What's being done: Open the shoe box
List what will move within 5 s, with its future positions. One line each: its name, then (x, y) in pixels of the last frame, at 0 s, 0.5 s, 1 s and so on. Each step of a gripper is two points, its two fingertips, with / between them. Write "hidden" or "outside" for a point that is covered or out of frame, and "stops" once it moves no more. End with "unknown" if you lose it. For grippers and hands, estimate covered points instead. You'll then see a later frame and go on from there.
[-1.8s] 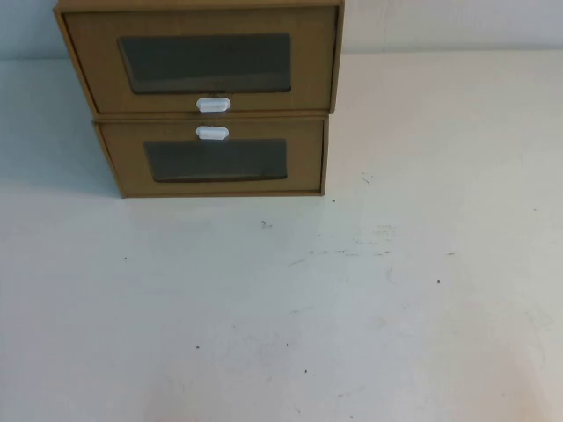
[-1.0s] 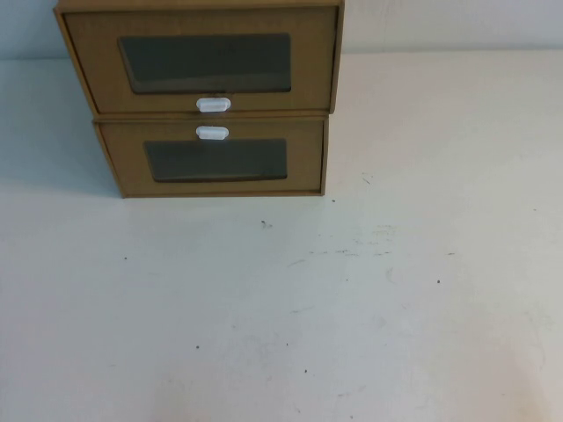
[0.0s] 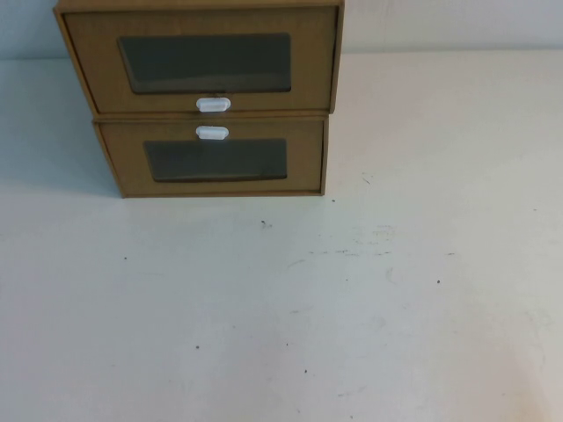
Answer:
right gripper: outside outside outside outside outside outside outside outside outside (391, 204)/(383, 223) (289, 184)/(279, 204)

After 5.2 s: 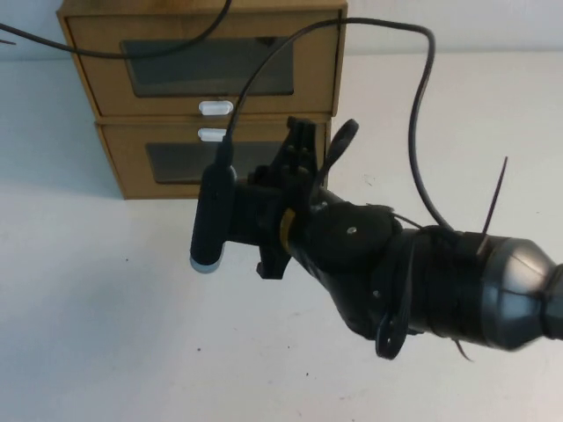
brown cardboard shoe box drawer: (207, 65) (208, 73) (208, 73) (208, 73) (208, 72) (208, 71) (208, 71) (209, 72) (217, 76) stops
right gripper: (259, 171)/(252, 192) (220, 125)/(216, 151) (218, 105)/(216, 132) (216, 105)/(214, 128) (221, 109)/(219, 123) (221, 107)/(219, 119) (220, 106)/(218, 119) (224, 112)/(222, 124) (245, 137)/(243, 150) (252, 148)/(248, 165) (241, 122)/(236, 144)

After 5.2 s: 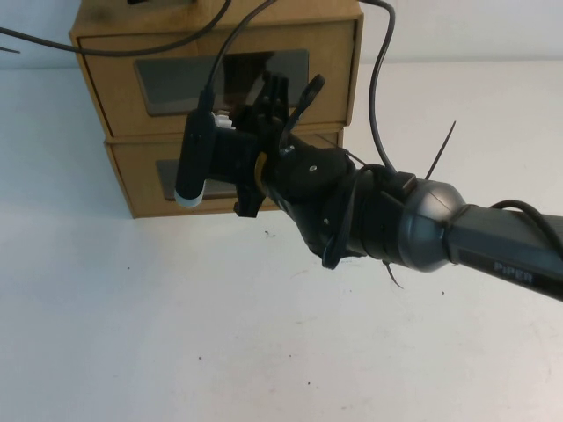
brown cardboard shoe box drawer: (221, 80) (221, 80) (221, 80) (221, 80) (220, 80) (219, 79) (215, 77) (214, 76) (214, 81) (217, 98) (222, 123)
right gripper: (237, 111)/(230, 134) (240, 110)/(234, 132) (241, 112)/(234, 130) (240, 113)/(235, 128) (239, 114)/(235, 128) (238, 114)/(234, 127) (234, 112)/(230, 124) (232, 112)/(229, 124) (232, 121)/(229, 132) (239, 154)/(236, 167) (250, 203)/(246, 217)

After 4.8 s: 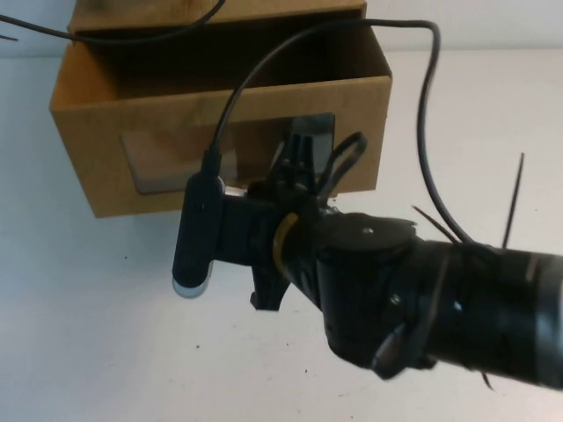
brown cardboard shoe box drawer: (222, 114) (223, 136) (224, 157) (224, 165) stops
left gripper: outside outside outside outside outside outside outside outside (2, 345)/(9, 355) (6, 354)/(15, 365) (6, 354)/(15, 365)
right gripper: (249, 186)/(245, 200) (252, 227)/(248, 243) (256, 268)/(251, 285) (291, 246)/(279, 268) (347, 180)/(325, 211) outside outside outside outside outside outside

